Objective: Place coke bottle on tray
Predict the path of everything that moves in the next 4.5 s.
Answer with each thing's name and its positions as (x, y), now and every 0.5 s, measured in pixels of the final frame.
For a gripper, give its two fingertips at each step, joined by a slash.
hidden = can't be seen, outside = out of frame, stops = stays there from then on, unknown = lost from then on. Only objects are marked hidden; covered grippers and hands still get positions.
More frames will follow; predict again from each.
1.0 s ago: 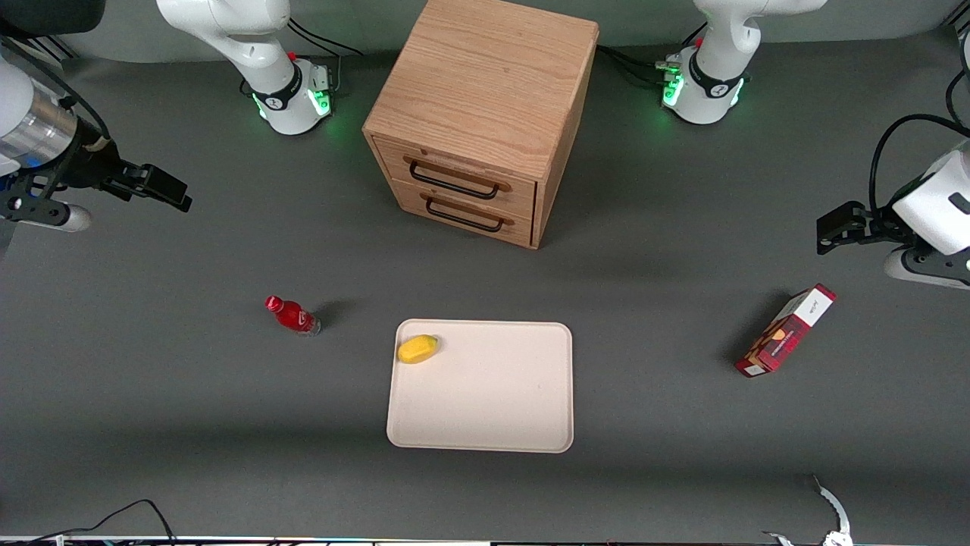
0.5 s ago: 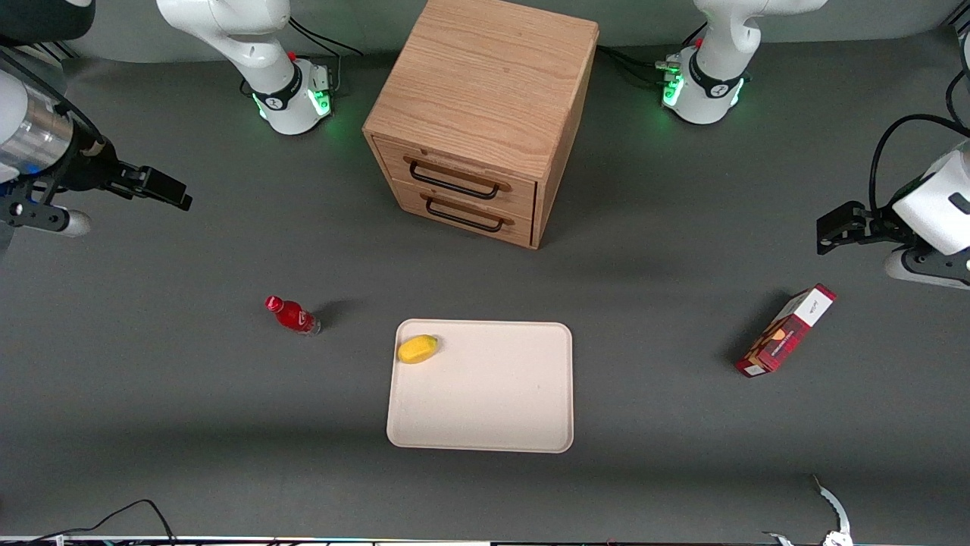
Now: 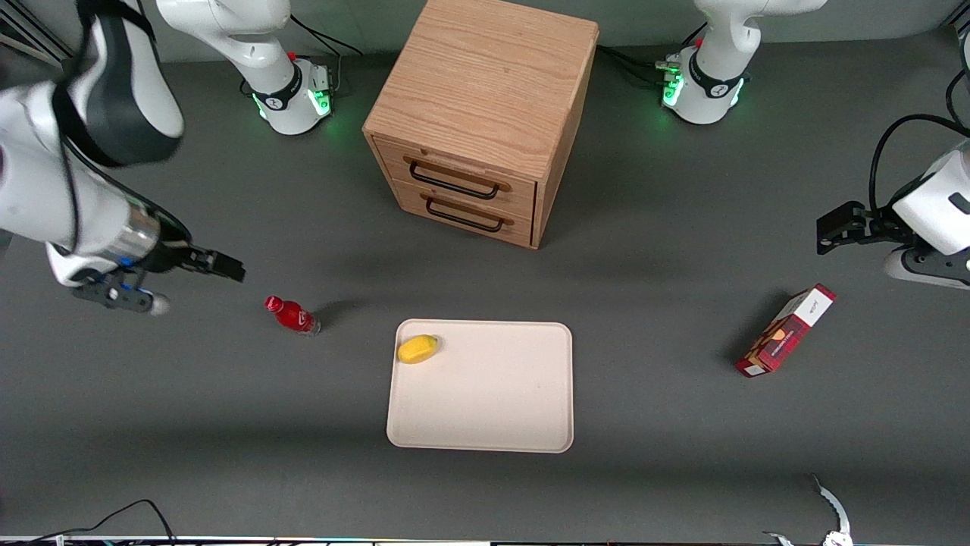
red coke bottle: (294, 315) (294, 316) (297, 317) (281, 309) (238, 283) (331, 351) (398, 398) (409, 399) stops
gripper: (199, 269)/(244, 279) (256, 307)/(293, 319) (273, 309)/(298, 317) (265, 303)/(281, 306) (189, 264)/(209, 266) (314, 345)/(330, 354) (387, 388)/(399, 401) (367, 372)/(396, 400) (181, 235)/(241, 250) (114, 212)/(166, 221)

